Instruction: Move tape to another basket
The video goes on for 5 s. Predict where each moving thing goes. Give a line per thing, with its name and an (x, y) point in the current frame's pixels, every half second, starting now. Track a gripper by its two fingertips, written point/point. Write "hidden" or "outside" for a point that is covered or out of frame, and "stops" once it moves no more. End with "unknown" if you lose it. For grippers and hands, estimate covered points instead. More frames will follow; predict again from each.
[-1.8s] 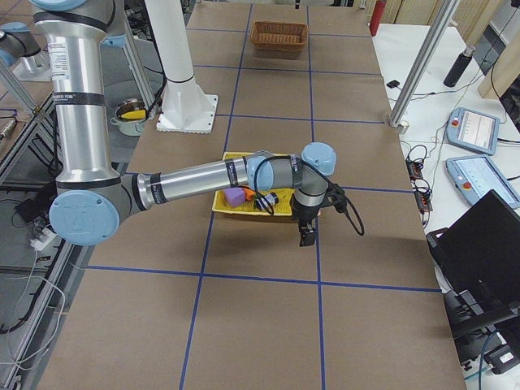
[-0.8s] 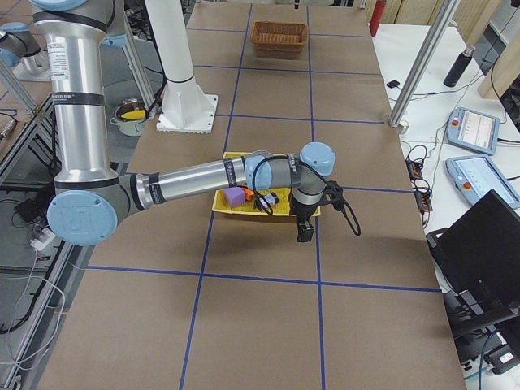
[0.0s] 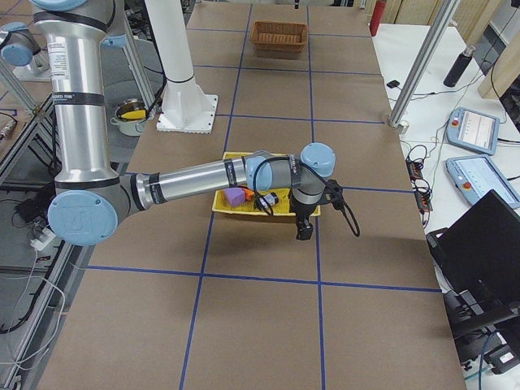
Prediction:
robot's right gripper: (292, 212)/(299, 237) (295, 211)/(303, 235) (290, 201)/(300, 224) (287, 185)/(298, 206) (285, 169)/(294, 188) (283, 176)/(291, 192) (280, 171)/(287, 186) (279, 176)/(284, 187) (279, 183)/(282, 189) (285, 175)/(287, 180) (287, 143)/(287, 148)

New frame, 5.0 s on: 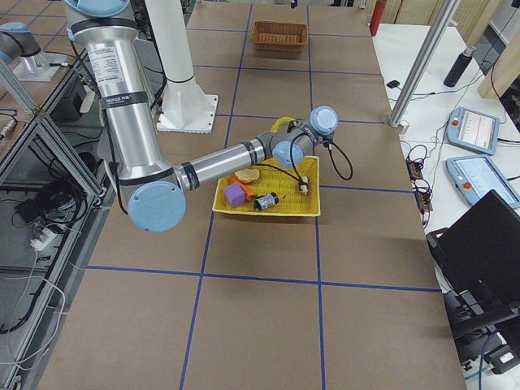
yellow tape roll: (284, 130) (285, 111) (287, 92) (294, 79) (305, 73) (316, 66) (317, 62) (313, 59) (309, 59) stops
robot's left gripper: (294, 7)/(292, 8) (295, 19)/(293, 17) (296, 30)/(295, 27) (301, 40)/(301, 35) (304, 47)/(310, 37) (307, 50)/(316, 36) (310, 53)/(319, 37) (309, 54)/(318, 37) (305, 55)/(313, 37) (306, 54)/(313, 38) (309, 50)/(311, 45)
robot's right gripper: (286, 140)/(287, 145) (277, 105)/(277, 111) (282, 95)/(281, 101) (292, 86)/(291, 92) (306, 81)/(304, 86) (316, 75)/(314, 80) (316, 69)/(315, 73) (310, 67)/(309, 71) (306, 67)/(305, 71) stops

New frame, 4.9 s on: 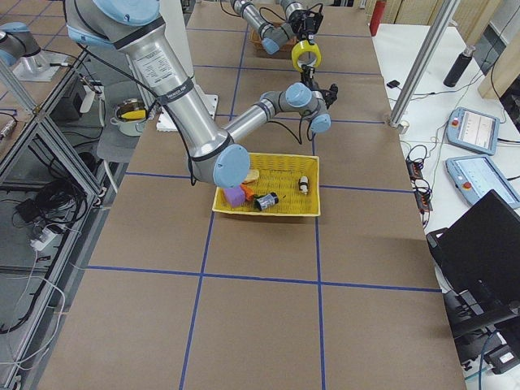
yellow tape roll: (306, 56) (305, 54) (304, 52) (308, 43) (316, 25) (313, 19) (308, 17) (302, 15) (291, 19) (282, 26) (280, 33)
robot's left gripper: (309, 51)/(311, 45) (309, 50)/(311, 45) (307, 48)/(308, 44) (311, 39)/(313, 35) (320, 21)/(321, 18) (319, 16)/(319, 15) (311, 16)/(311, 16) (304, 17)/(304, 18) (289, 21)/(289, 22) (281, 30)/(282, 32) (279, 37)/(279, 39)
robot's right gripper: (303, 65)/(302, 69) (304, 63)/(302, 72) (307, 65)/(301, 82) (309, 76)/(305, 95) (311, 91)/(310, 113) (312, 109)/(312, 133) (309, 117)/(305, 140) (308, 127)/(307, 151) (309, 128)/(309, 152) (309, 135)/(310, 158) (310, 141)/(312, 164)

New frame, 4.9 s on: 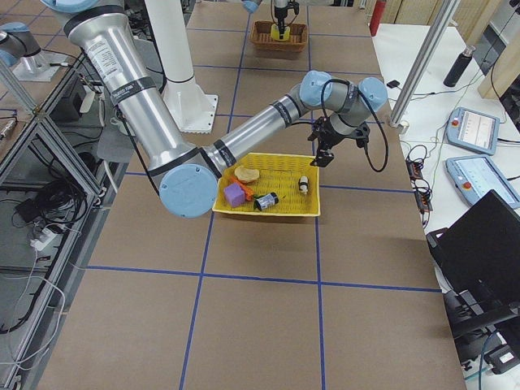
robot's left gripper: (279, 36)/(280, 38) (279, 39)/(280, 41) (279, 35)/(280, 42) (282, 26)/(282, 33) (291, 10)/(288, 18) (298, 2)/(296, 9) outside/(302, 2) stops
robot's right gripper: (309, 141)/(312, 164) (310, 140)/(312, 163) (310, 138)/(312, 161) (310, 135)/(313, 158) (307, 146)/(312, 168) (292, 168)/(297, 192) (285, 202)/(292, 227) (284, 215)/(290, 241) stops

